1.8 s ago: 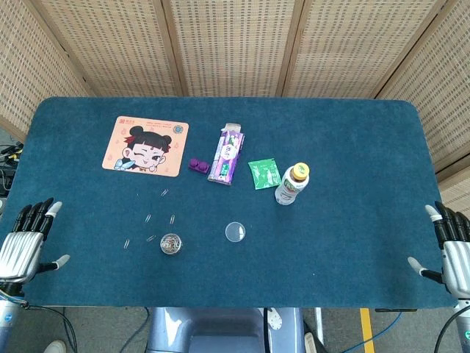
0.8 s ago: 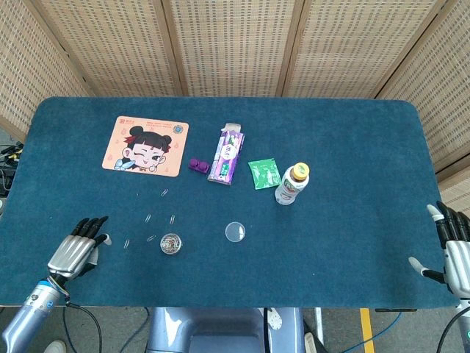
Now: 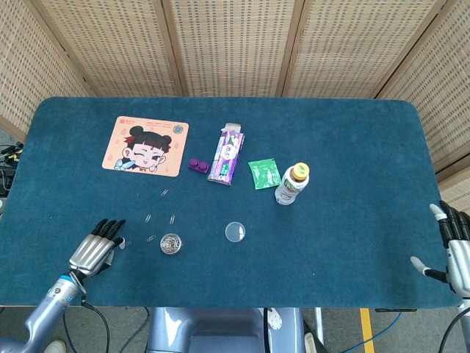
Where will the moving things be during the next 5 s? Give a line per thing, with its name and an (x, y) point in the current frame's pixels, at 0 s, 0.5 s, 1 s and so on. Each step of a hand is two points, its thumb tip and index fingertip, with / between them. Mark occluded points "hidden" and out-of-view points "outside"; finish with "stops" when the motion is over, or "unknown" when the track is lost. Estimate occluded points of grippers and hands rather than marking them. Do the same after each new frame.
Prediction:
silver paper clip: (127, 243) (123, 244) (123, 244) (123, 244) (123, 244) (123, 244) (122, 242) (132, 238) (159, 233) (165, 240) (169, 243)
left robot hand: (114, 251)/(122, 247) (104, 235)/(115, 228) (110, 250)/(114, 237) (115, 248)/(118, 239) (119, 247)/(122, 241) (122, 247)/(123, 243) (122, 244)/(123, 241) (132, 239)/(132, 236) (159, 235)/(160, 232) (164, 242)/(166, 238) (165, 249)/(174, 233)

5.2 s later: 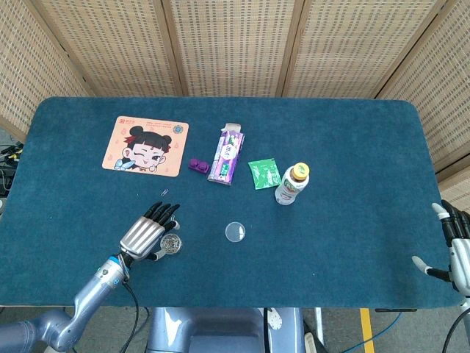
silver paper clip: hidden (148, 218) hidden (148, 218) (148, 218) (139, 220) stops
left robot hand: (164, 252)/(178, 228) (148, 233)/(157, 212) (149, 222)/(157, 215) (148, 216)/(154, 215) (148, 217)/(152, 216) (134, 218)/(140, 218) (131, 224)/(135, 215) (132, 225)/(135, 215) (135, 225)/(138, 216) (136, 223)/(140, 218) (137, 222)/(140, 219)

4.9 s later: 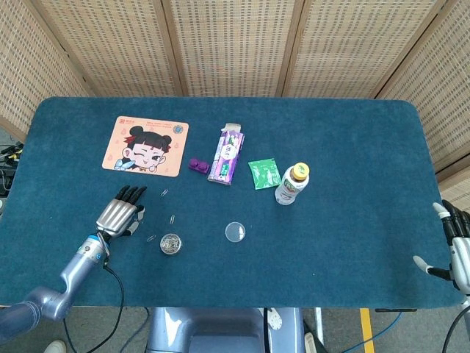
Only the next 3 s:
silver paper clip: (138, 221) (138, 221) (138, 219) (159, 229) (164, 240) (169, 242) (171, 243)
left robot hand: (137, 222)/(140, 219) (138, 222)/(140, 219) (138, 221)/(140, 218) (159, 230)/(162, 227) (164, 242)/(166, 238) (165, 245)/(174, 233) (166, 247)/(179, 230)

